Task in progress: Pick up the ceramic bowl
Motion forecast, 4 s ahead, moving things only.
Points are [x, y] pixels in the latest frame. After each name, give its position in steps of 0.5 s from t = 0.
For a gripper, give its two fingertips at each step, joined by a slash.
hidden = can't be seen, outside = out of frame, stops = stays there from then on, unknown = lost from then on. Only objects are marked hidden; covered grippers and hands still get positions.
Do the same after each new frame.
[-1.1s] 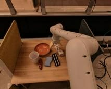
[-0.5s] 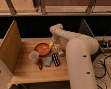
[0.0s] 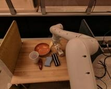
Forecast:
robot's right gripper: [50, 49]/[60, 46] [50, 49]/[60, 46] [50, 49]/[60, 46] [48, 46]/[56, 41] [46, 46]/[54, 40] [42, 49]/[49, 43] [43, 51]/[50, 46] [45, 50]/[48, 48] [47, 46]/[47, 45]

